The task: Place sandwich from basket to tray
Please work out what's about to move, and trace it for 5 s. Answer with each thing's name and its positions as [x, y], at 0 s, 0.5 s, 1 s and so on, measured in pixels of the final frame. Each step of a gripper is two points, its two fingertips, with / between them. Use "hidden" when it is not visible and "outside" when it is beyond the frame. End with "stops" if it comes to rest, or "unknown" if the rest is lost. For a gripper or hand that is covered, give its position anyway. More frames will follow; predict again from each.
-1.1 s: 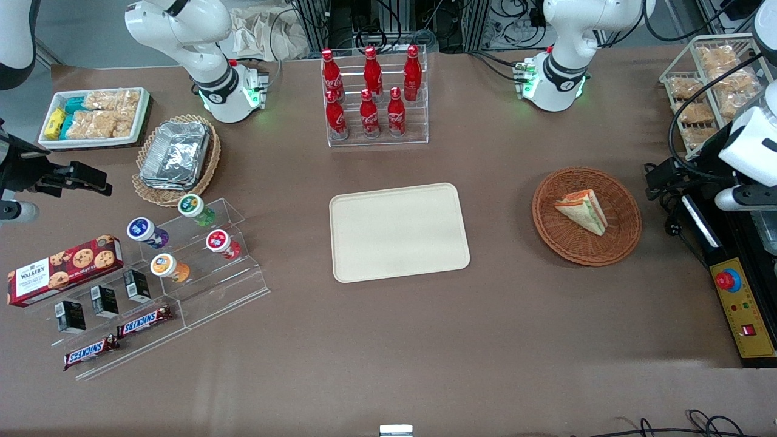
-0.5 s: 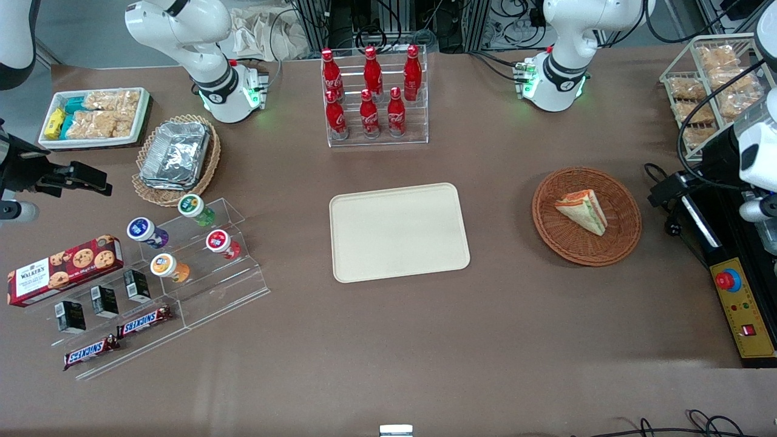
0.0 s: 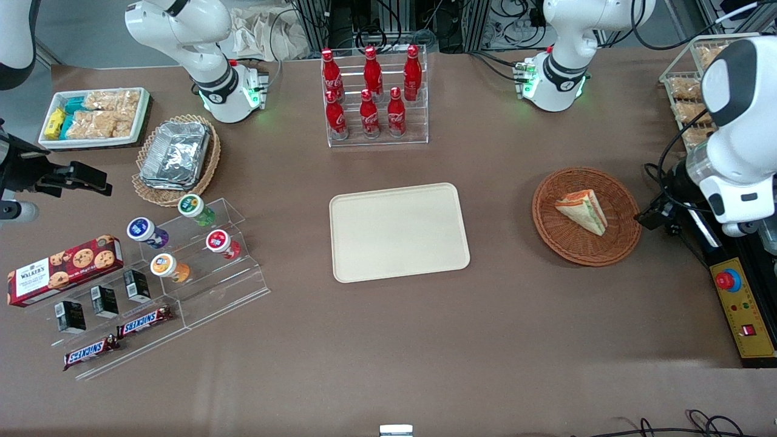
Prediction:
triangular sandwich: [584, 211] [584, 211] [584, 211] [584, 211] [584, 211] [584, 212] [584, 215] [590, 218] [594, 220] [531, 237] [454, 246]
right gripper: [637, 221]/[648, 214] [622, 231]/[634, 225] [613, 222]/[625, 217] [600, 219]/[612, 213] [590, 217]/[602, 211] [581, 216]/[593, 210] [578, 218]/[590, 211] [585, 219]/[597, 212] [585, 217]/[600, 212] [521, 228]/[538, 224] [445, 244]/[461, 241]

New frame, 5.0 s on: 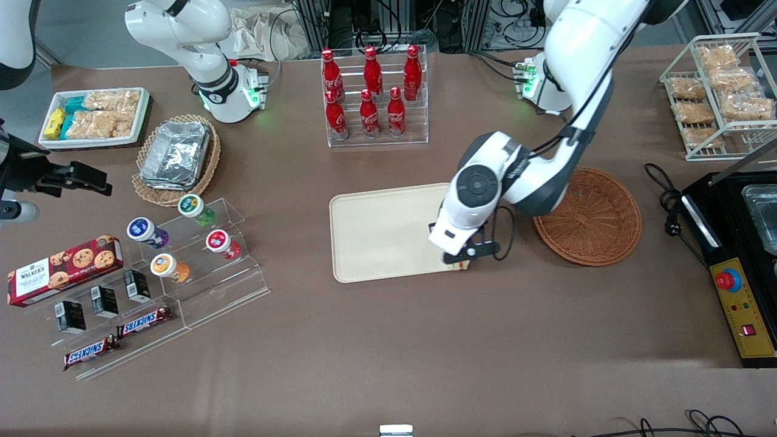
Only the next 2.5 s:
triangular sandwich: [454, 246] [443, 240] stops
right gripper: [446, 244]/[461, 242] [434, 241]/[450, 238] [432, 239]/[449, 237] [485, 217]/[495, 211] [544, 193]/[546, 182] [603, 168]/[598, 153]

